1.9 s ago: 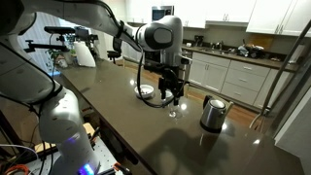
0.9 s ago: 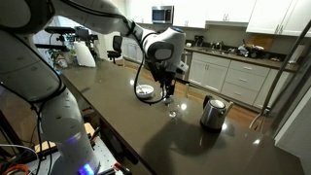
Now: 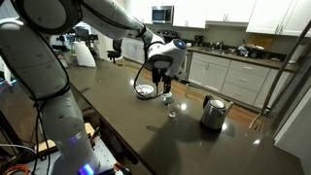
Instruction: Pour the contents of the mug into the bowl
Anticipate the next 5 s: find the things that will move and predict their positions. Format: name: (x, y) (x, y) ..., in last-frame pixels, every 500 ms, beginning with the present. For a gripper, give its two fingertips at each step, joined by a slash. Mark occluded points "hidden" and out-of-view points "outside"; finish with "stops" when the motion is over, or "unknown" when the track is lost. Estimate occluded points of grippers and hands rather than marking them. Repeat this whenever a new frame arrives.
gripper: (164, 93)/(163, 83) (163, 91)/(163, 80) (158, 93)/(162, 82) (156, 97)/(163, 88) (157, 98)/(165, 90) (157, 98)/(166, 91) (156, 94)/(166, 88) (157, 94)/(166, 88) (158, 93)/(168, 89) (155, 93)/(165, 91) (155, 94)/(165, 93)

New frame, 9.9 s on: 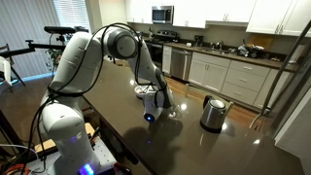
gripper: (160, 95)/(170, 96) (161, 95)/(171, 97) (161, 96)/(171, 97) (162, 96)/(170, 97) (163, 96)/(169, 97) (164, 96)/(169, 96) (166, 96)/(167, 96) (165, 97)/(167, 97) (163, 97)/(164, 97) stops

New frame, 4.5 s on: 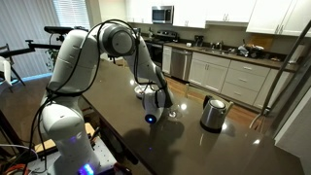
white mug: hidden hidden hidden hidden hidden (163, 95) (162, 95) (162, 94) (161, 93) (160, 91) (157, 88)
gripper: (162, 97)/(164, 98) (162, 98)/(164, 98) (162, 98)/(163, 98) (161, 98)/(163, 98) (160, 98)/(162, 98) (159, 96)/(161, 96) (158, 95)/(160, 95) (158, 94)/(160, 94) (158, 93)/(160, 93) (157, 90)/(159, 90) (154, 89)/(155, 88)

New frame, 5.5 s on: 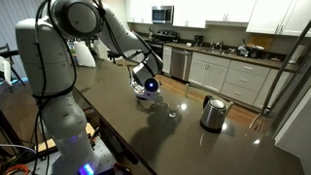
white mug: (156, 87) (155, 88) (154, 88) (154, 88) (155, 88) (154, 88) (153, 88) (151, 87) (151, 86) (150, 85) (150, 84)
gripper: (152, 88)/(154, 87) (151, 87)/(153, 86) (150, 87)/(152, 86) (150, 87)/(152, 86) (150, 86)/(152, 85) (150, 87)/(152, 86) (148, 86)/(149, 84) (146, 85)/(147, 83) (146, 83)/(147, 82) stops

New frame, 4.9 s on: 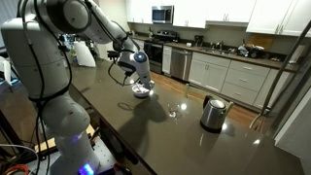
white mug: (150, 84) (149, 82) (147, 80) (146, 80) (145, 80) (142, 81) (140, 81) (139, 81) (140, 82) stops
gripper: (145, 82)/(145, 80) (145, 80)/(146, 78) (143, 78)/(143, 77) (142, 78)/(142, 76) (142, 78)/(142, 77) (139, 81)/(139, 79) (136, 80)/(136, 78) (136, 80)/(136, 78) (137, 82)/(137, 80) (138, 81)/(138, 80) (139, 79)/(138, 78)

